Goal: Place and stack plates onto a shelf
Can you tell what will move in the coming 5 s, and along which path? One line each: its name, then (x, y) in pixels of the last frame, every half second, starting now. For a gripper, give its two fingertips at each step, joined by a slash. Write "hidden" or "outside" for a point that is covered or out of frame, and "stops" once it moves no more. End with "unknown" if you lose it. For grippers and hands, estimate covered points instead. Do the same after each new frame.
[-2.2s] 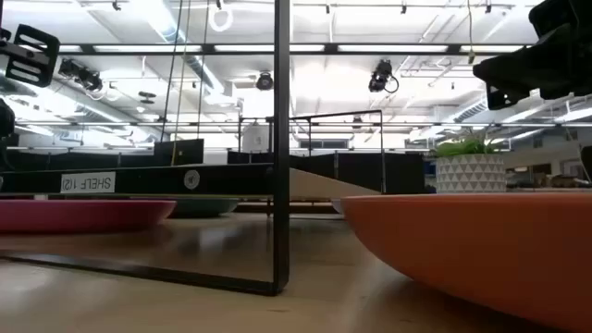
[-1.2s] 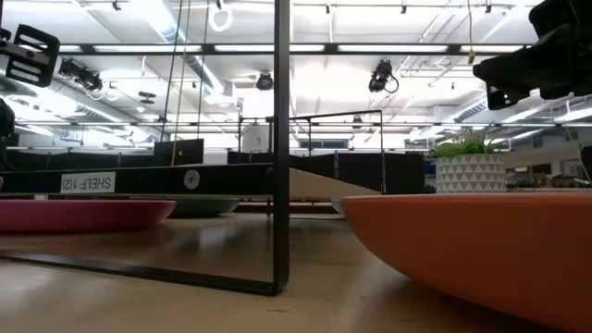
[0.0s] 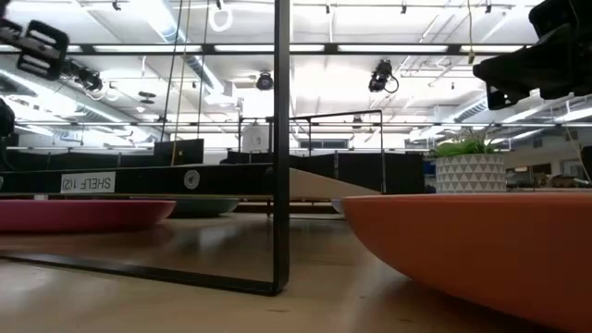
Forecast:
cream plate: hidden hidden hidden hidden hidden hidden hidden (480, 161) (428, 148) (375, 164) (323, 180)
robot's left gripper: outside outside outside (133, 3)/(132, 1) (135, 12)/(134, 10) stops
robot's right gripper: (479, 67)/(473, 70) (477, 60)/(471, 61) (444, 43)/(442, 46) (422, 111)/(421, 114) (455, 175)/(455, 174) (466, 219)/(470, 215) (477, 217)/(477, 217) (462, 140)/(463, 140) (416, 118)/(416, 118) (329, 159)/(328, 159) (329, 165)/(326, 163)

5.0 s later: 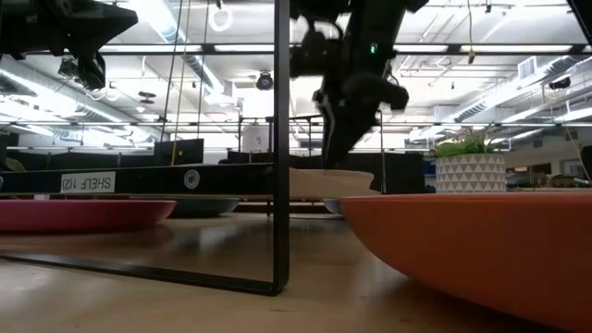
blue plate: (395, 208) (395, 208) (395, 208) (395, 208) (395, 208) (398, 205) (420, 194) (424, 153) (370, 75) (254, 93) (224, 136)
robot's right gripper: (329, 165)/(326, 163) (406, 153)/(402, 149) (430, 190)/(423, 182) (416, 201)/(408, 187) (415, 206)/(410, 199) (418, 207)/(415, 205) (428, 202)/(428, 202) (483, 142)/(483, 142) (447, 48)/(447, 48) (328, 91)/(328, 91) (327, 116)/(312, 114)

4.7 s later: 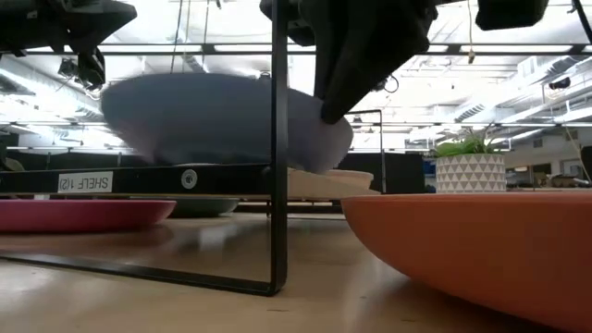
blue plate: (227, 124) (222, 143) stops
peach plate: hidden hidden hidden hidden hidden hidden (328, 137) (329, 143) (329, 154) (329, 164) (330, 167)
robot's right gripper: (327, 122)/(323, 121) (343, 76)/(325, 76) (526, 126)/(496, 125) outside outside outside (400, 113)/(399, 113) (341, 155)/(340, 155) (338, 146)/(330, 143) (378, 149)/(372, 141) (371, 126)/(366, 118)

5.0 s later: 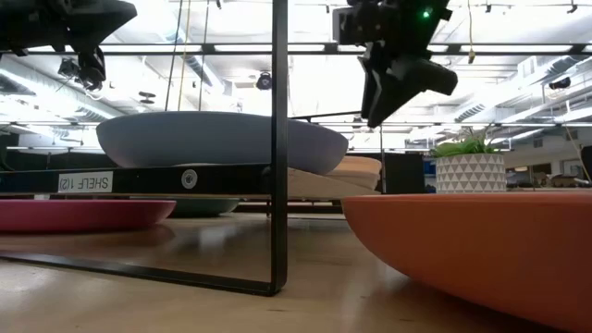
peach plate: (330, 167) (326, 167) (319, 168) (317, 173) (316, 175) (321, 175) stops
orange plate: (523, 254) (523, 254) (523, 254) (523, 254) (523, 254) (523, 254) (523, 254) (523, 253) (524, 247) (524, 203) (439, 44)
robot's right gripper: (371, 127)/(365, 119) (367, 170)/(363, 160) (360, 152)/(357, 143) (354, 171)/(351, 163) (337, 137)/(335, 129) (344, 172)/(342, 165) (360, 112)/(354, 112) (494, 174)/(470, 182) (519, 236)/(500, 235) (489, 170)/(488, 170) (408, 77)/(408, 77)

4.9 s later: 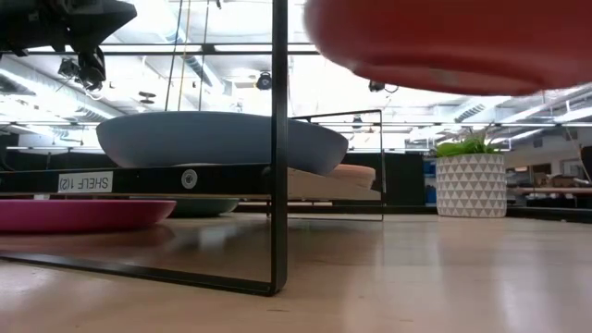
blue plate: (222, 143) (222, 143) (234, 143) (240, 142) stops
orange plate: (462, 35) (289, 102) (259, 121) (241, 132) stops
dark green plate: (182, 206) (182, 206) (182, 206) (182, 206) (182, 206) (182, 206) (182, 206) (182, 206) (178, 205) (171, 136) (200, 78)
robot's left gripper: (134, 10)/(133, 8) (135, 11)/(133, 8) (135, 11)/(134, 9) (135, 16)/(134, 14) (143, 28)/(142, 26) (173, 113)/(173, 113) (175, 172)/(178, 171) (189, 193)/(191, 196) (178, 214)/(178, 216) (169, 132)/(169, 132) outside
robot's right gripper: (427, 81)/(427, 82) (308, 100)/(309, 101) (270, 123)/(271, 129) (310, 101)/(309, 105) (345, 111)/(345, 112) (347, 93)/(348, 96) (353, 100)/(353, 103) (374, 114)/(373, 117) (384, 105)/(383, 108) (386, 109)/(385, 112) (389, 118)/(388, 120)

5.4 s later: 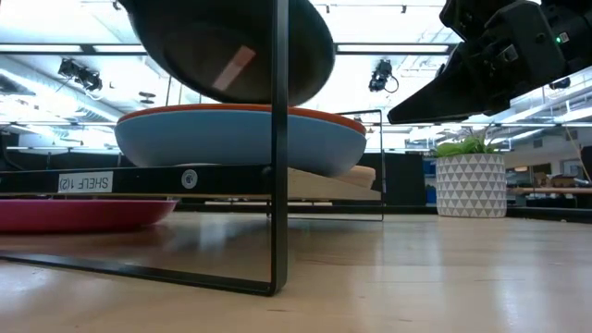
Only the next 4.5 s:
dark green plate: (231, 37) (238, 88) (242, 116) stops
robot's left gripper: (138, 8)/(134, 8) (152, 23)/(130, 20) (186, 5)/outside (143, 6)/outside (152, 54)/(137, 47) (112, 135)/(108, 132) (125, 176)/(123, 175) (114, 202)/(110, 201) (106, 208)/(106, 208) (123, 181)/(123, 181)
robot's right gripper: (389, 118)/(388, 120) (389, 118)/(388, 120) (389, 118)/(388, 120) (390, 118)/(388, 120) (386, 119)/(384, 120) (372, 122)/(371, 122) stops

